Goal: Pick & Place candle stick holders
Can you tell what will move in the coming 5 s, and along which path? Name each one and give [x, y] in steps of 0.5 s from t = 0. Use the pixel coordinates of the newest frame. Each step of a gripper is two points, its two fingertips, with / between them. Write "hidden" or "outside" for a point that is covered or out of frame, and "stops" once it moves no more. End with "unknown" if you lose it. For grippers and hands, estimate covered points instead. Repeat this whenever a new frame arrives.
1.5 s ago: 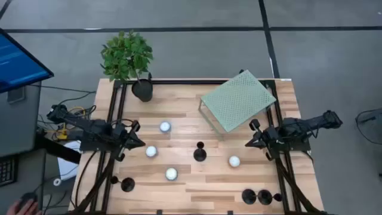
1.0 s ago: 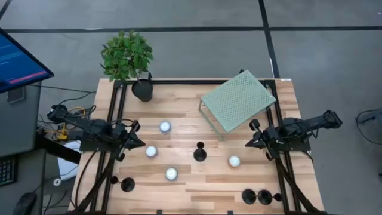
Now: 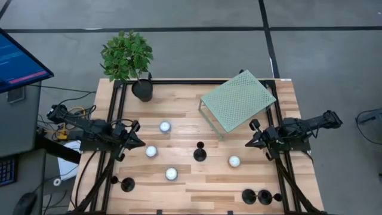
left gripper: [146, 144]/[145, 145] [143, 141]/[143, 142] [141, 137]/[141, 138] [139, 134]/[138, 135] [133, 127]/[133, 129] [133, 119]/[133, 121] [152, 121]/[152, 122] [157, 120]/[157, 121] stops
right gripper: [245, 145]/[245, 146] [246, 144]/[246, 146] [246, 144]/[247, 145] [247, 143]/[247, 144] [270, 121]/[270, 124] [275, 111]/[275, 115] [266, 106]/[270, 115] [261, 119]/[263, 121] [262, 128]/[263, 130] [275, 154]/[277, 156] [284, 177]/[287, 179]

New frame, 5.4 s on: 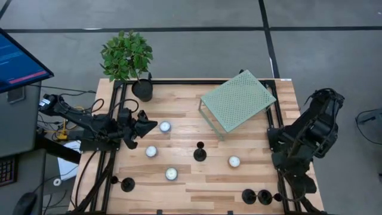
right gripper: [283, 178]/[286, 179] [283, 182]/[286, 183] [281, 186]/[286, 189] [273, 184]/[285, 193] [270, 184]/[283, 195] [272, 187]/[285, 197] [273, 189]/[286, 199] [267, 192]/[279, 203] [262, 192]/[272, 205] [260, 191]/[266, 203] [260, 193]/[264, 201]

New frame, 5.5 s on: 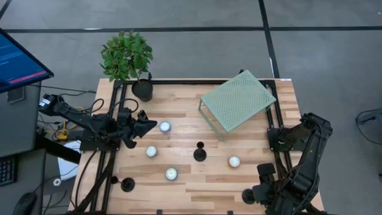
tall black candlestick holder: [255, 196] [255, 193] [259, 177] [249, 140] [244, 123] [239, 106] [233, 89] [230, 88] [226, 87] [224, 86] [221, 86]
left gripper: [158, 122]/[158, 124] [158, 122]/[158, 124] [158, 122]/[158, 124] [158, 122]/[158, 124] [157, 122]/[157, 123] [157, 121]/[157, 123] [157, 121]/[157, 123] [157, 121]/[157, 123] [157, 121]/[157, 123] [157, 117]/[157, 119] [178, 105]/[178, 107]
right gripper: [260, 195]/[261, 198] [260, 192]/[261, 195] [267, 169]/[269, 171] [263, 131]/[264, 133] [255, 115]/[256, 117] [248, 99]/[249, 102] [241, 84]/[241, 86] [237, 80]/[239, 87] [234, 77]/[237, 88] [246, 76]/[246, 88] [268, 79]/[265, 89]

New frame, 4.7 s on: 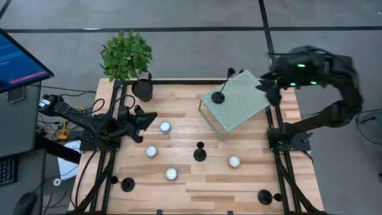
tall black candlestick holder: [223, 86] [219, 87] [218, 87] [220, 87] [221, 87] [221, 87] [221, 86] [225, 81] [238, 74] stops
left gripper: [158, 113]/[158, 115] [192, 100]/[192, 102] [203, 89]/[205, 94] [211, 88]/[212, 93] [218, 86]/[219, 92] [220, 86]/[222, 91] [222, 87]/[223, 90] [226, 85]/[226, 87] [239, 76]/[239, 78] stops
right gripper: [260, 77]/[255, 87] [273, 81]/[272, 90] [275, 87]/[275, 96] [275, 88]/[275, 97] [275, 89]/[275, 98] [275, 89]/[275, 98] [275, 89]/[275, 98] [275, 89]/[275, 98] [274, 89]/[275, 98] [274, 88]/[275, 95] [275, 87]/[275, 93]

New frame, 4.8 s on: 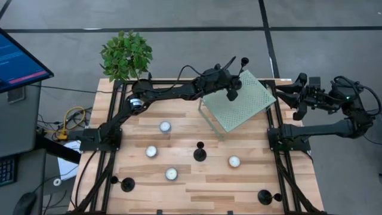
tall black candlestick holder: [239, 74] [240, 78] [240, 78] [238, 77] [238, 77] [239, 76] [244, 72] [249, 67] stops
left gripper: [239, 76]/[240, 78] [239, 80]/[240, 82] [237, 79]/[239, 84] [229, 73]/[233, 82] [209, 75]/[214, 85] [192, 77]/[195, 87] [182, 75]/[185, 82] [173, 74]/[174, 76] [170, 73]/[171, 75] [169, 72]/[171, 76] [175, 93]/[180, 103]
right gripper: [275, 87]/[275, 93] [274, 87]/[275, 93] [270, 87]/[269, 93] [257, 83]/[251, 92] [247, 79]/[241, 88] [241, 75]/[235, 84] [244, 72]/[240, 78] [247, 69]/[245, 72] [248, 69]/[247, 71] [251, 66]/[247, 73] [268, 73]/[259, 81]

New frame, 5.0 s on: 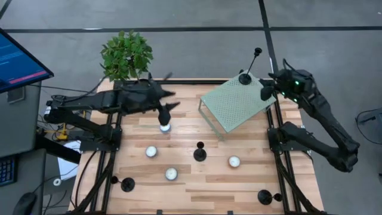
left gripper: [175, 93]/[180, 103] [177, 125]/[180, 135] [166, 137]/[164, 147] [161, 145]/[155, 155] [147, 151]/[144, 161] [133, 162]/[127, 170] [127, 172]/[118, 180] [122, 181]/[112, 188] stops
right gripper: [268, 73]/[259, 81] [274, 94]/[267, 100] stops

